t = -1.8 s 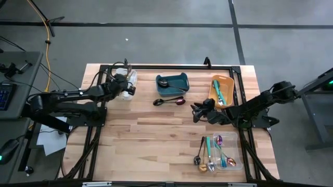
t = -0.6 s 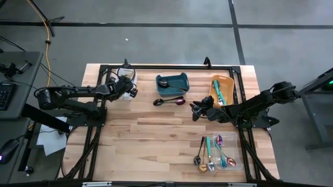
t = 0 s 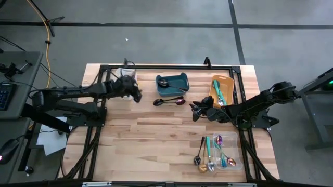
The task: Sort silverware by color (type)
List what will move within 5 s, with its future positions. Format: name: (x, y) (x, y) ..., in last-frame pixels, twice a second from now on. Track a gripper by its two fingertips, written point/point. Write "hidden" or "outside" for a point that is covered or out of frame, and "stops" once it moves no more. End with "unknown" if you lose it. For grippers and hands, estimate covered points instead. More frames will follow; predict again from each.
black spoon: (167, 101) (167, 101) (167, 101) (167, 104) (168, 113) (169, 120) (169, 120) (168, 120) (167, 109) (169, 95) (171, 90)
iridescent purple spoon: (175, 102) (175, 102) (175, 102) (174, 106) (172, 117) (170, 126) stops
robot's left gripper: (138, 87)/(141, 90) (156, 104)/(157, 109) (160, 98)/(161, 100) (160, 98)/(160, 98) (161, 107)/(161, 107) (164, 108)/(164, 108) (165, 115)/(164, 120) (163, 112)/(162, 118) (159, 110)/(159, 110) (164, 99)/(164, 99) (164, 97)/(164, 97)
robot's right gripper: (190, 104)/(192, 102) (189, 104)/(192, 102) (189, 103)/(192, 101) (189, 104)/(191, 102) (189, 104)/(191, 102) (189, 104)/(191, 102) (188, 104)/(191, 102) (188, 104)/(191, 102) (188, 104)/(191, 102) (186, 108)/(188, 105) (185, 110)/(187, 107)

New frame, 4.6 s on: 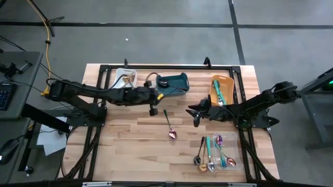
black spoon: (170, 92) (171, 90) (173, 87) stops
iridescent purple spoon: (170, 126) (170, 126) (170, 126) (170, 126) (170, 126) (170, 126) (170, 126) (170, 126) (169, 119) (168, 110) (166, 101)
robot's left gripper: (164, 97)/(164, 97) (165, 93)/(165, 93) (171, 78)/(171, 78) (170, 82)/(170, 82) (170, 81)/(170, 83) (168, 84)/(167, 88) (166, 120)/(163, 123) (172, 124)/(168, 127) (166, 123)/(166, 124) (164, 112)/(164, 112) (164, 96)/(164, 96)
robot's right gripper: (186, 110)/(188, 107) (185, 110)/(186, 107) (185, 109)/(186, 106) (185, 109)/(187, 106) (185, 109)/(187, 106) (185, 109)/(187, 106) (184, 110)/(186, 106) (184, 110)/(185, 107) (184, 110)/(186, 106) (184, 112)/(185, 108) (182, 99)/(184, 97)

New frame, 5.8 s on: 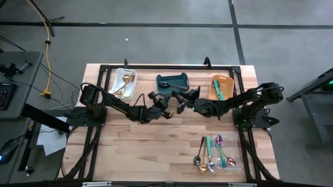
iridescent purple spoon: (168, 100) (170, 101) (174, 105) (178, 108) (178, 109) (178, 110) (177, 112) (177, 113) stops
robot's left gripper: (169, 97)/(169, 97) (172, 99)/(172, 99) (167, 99)/(169, 101) (159, 103)/(160, 108) (153, 105)/(153, 111) stops
robot's right gripper: (175, 95)/(178, 92) (174, 95)/(177, 93) (179, 93)/(179, 93) (182, 102)/(182, 102) (180, 105)/(180, 105) (180, 106)/(180, 106) (179, 107)/(179, 107) (179, 109)/(179, 109) stops

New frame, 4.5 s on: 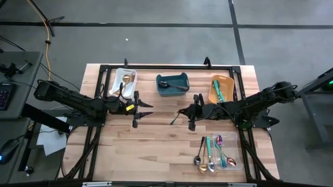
iridescent purple spoon: (177, 115) (177, 115) (177, 115) (176, 117) (184, 125) (206, 142) (227, 157) (225, 155) stops
robot's right gripper: (178, 111)/(179, 111) (178, 111)/(178, 111) (178, 111)/(178, 111) (178, 111)/(178, 111) (175, 117)/(175, 117) (213, 132)/(213, 132) (225, 142)/(225, 142) (224, 140)/(224, 140) (222, 140)/(222, 139) (222, 143)/(226, 140) (203, 150)/(206, 147)

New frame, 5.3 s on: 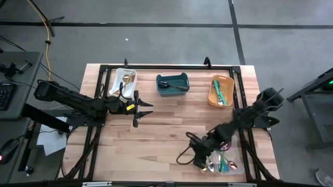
black spoon: (199, 152) (199, 152) (199, 152) (199, 152) (199, 152) (198, 150) (193, 143) (188, 135) (185, 127) stops
robot's right gripper: (196, 162)/(198, 157) (197, 157)/(195, 151) (201, 154)/(197, 149) (200, 153)/(197, 148) (200, 153)/(196, 148) (198, 152)/(194, 147) (190, 147)/(187, 142) (185, 139)/(183, 134) (180, 126)/(180, 121) (180, 123)/(182, 118) (181, 127)/(182, 122)

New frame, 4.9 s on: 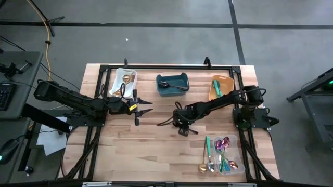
black spoon: (185, 127) (185, 127) (185, 127) (186, 127) (187, 128) (188, 128) (188, 127) (188, 122) (188, 117) (187, 112) (185, 114)
robot's left gripper: (153, 104)/(153, 109) (153, 104)/(153, 109) (153, 105)/(153, 110) (153, 105)/(153, 109) (142, 101)/(143, 106) (140, 103)/(140, 108) (140, 106)/(140, 111) stops
robot's right gripper: (181, 127)/(182, 122) (180, 129)/(181, 124) (181, 133)/(181, 127) (182, 133)/(182, 128) (186, 134)/(186, 129) (187, 134)/(187, 129) (187, 130)/(188, 124) (187, 129)/(189, 124) (188, 127)/(189, 127) (188, 112)/(188, 112) (182, 113)/(182, 113)

